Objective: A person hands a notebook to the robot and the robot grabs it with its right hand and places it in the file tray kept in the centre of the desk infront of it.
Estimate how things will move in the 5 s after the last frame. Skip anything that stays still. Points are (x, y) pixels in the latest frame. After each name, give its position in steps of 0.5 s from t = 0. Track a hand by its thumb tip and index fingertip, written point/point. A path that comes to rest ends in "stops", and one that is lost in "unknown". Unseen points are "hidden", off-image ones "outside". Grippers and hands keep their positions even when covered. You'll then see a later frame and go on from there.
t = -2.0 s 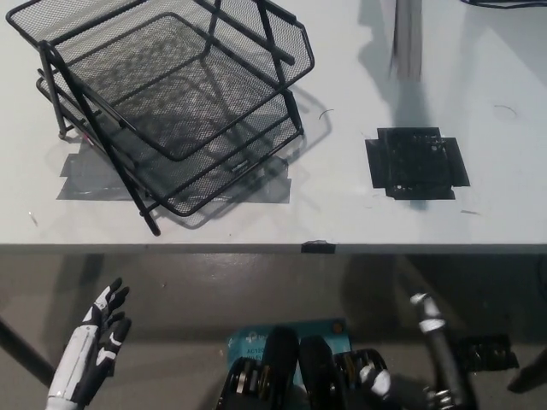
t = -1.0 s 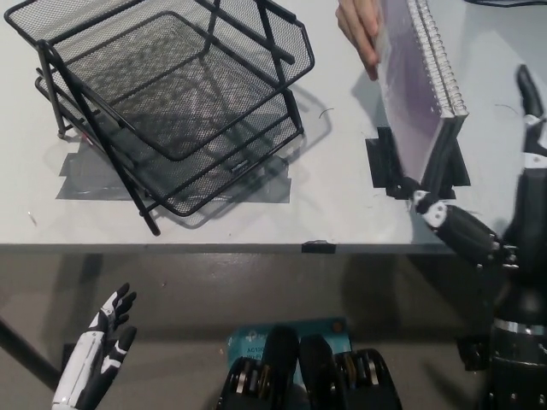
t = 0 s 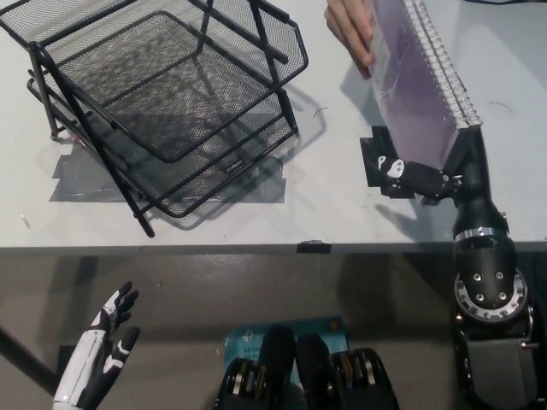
purple spiral notebook with brown back: (422, 79) (415, 70) (396, 84) (396, 95) (445, 76) (482, 37) (428, 24) (350, 17) hidden (192, 77) (211, 90)
left robot hand: (136, 328)/(130, 283) (136, 327)/(130, 282) (135, 322)/(131, 277) (135, 318)/(131, 274) (134, 317)/(130, 273) (134, 318)/(130, 273) (136, 318)/(131, 273) (138, 318)/(133, 273) (140, 318)/(135, 273) (138, 318)/(135, 273) (136, 317)/(135, 272)
right robot hand: (379, 161)/(444, 73) (358, 140)/(434, 50) (353, 121)/(420, 60) (365, 107)/(425, 71) (443, 69)/(487, 53) (495, 19)/(527, 15) (412, 0)/(457, 0) (301, 0)/(350, 0) (251, 11)/(265, 6) (224, 64)/(220, 36) (224, 101)/(210, 76)
human hand: (400, 9)/(367, 78) (402, 0)/(370, 67) (379, 10)/(344, 80) (366, 18)/(322, 89) (375, 14)/(347, 74) outside outside outside outside outside outside

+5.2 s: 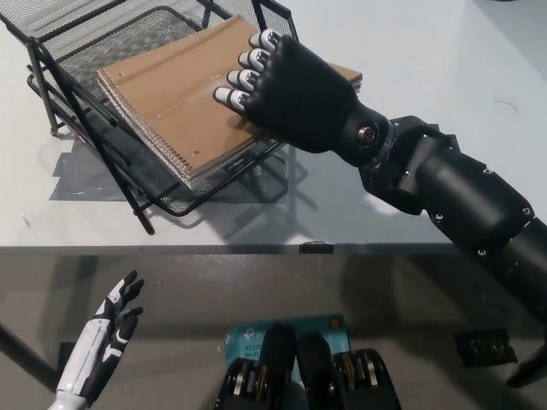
purple spiral notebook with brown back: (224, 99) (229, 101) (202, 88) (180, 72) (178, 57) (184, 44) (163, 31) (156, 25) (157, 27) (157, 32) (159, 32)
black mesh file tray: (159, 95) (159, 95) (151, 90) (144, 85) stops
left robot hand: (134, 316)/(135, 272) (138, 316)/(136, 272) (142, 313)/(140, 269) (145, 310)/(144, 265) (152, 310)/(149, 263) (160, 312)/(156, 264) (163, 311)/(158, 263) (163, 309)/(159, 261) (164, 308)/(159, 260) (167, 310)/(160, 261) (174, 311)/(160, 261)
right robot hand: (231, 111)/(215, 94) (239, 126)/(227, 118) (213, 119)/(198, 110) (181, 99)/(164, 84) (175, 82)/(157, 63) (186, 68)/(170, 48) (164, 41)/(145, 17) (156, 30)/(133, 4) (176, 46)/(150, 2) (202, 69)/(176, 0) (209, 69)/(199, 0)

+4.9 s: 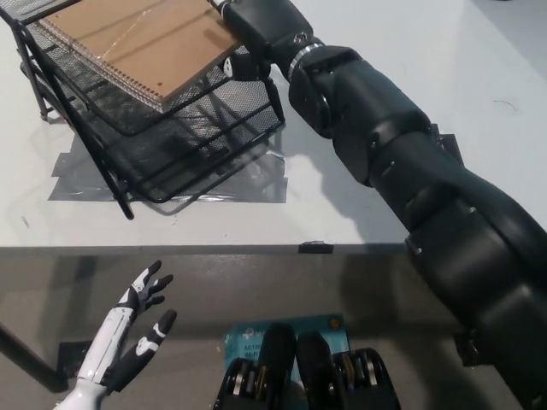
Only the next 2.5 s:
left robot hand: (174, 311)/(160, 261) (176, 311)/(160, 261) (175, 311)/(160, 261) (170, 310)/(160, 261) (162, 309)/(160, 264) (157, 308)/(159, 265)
right robot hand: (208, 69)/(197, 0) (219, 71)/(212, 0) (235, 58)/(254, 0) (267, 70)/(305, 22) (327, 154)/(329, 77) (340, 353)/(346, 254)

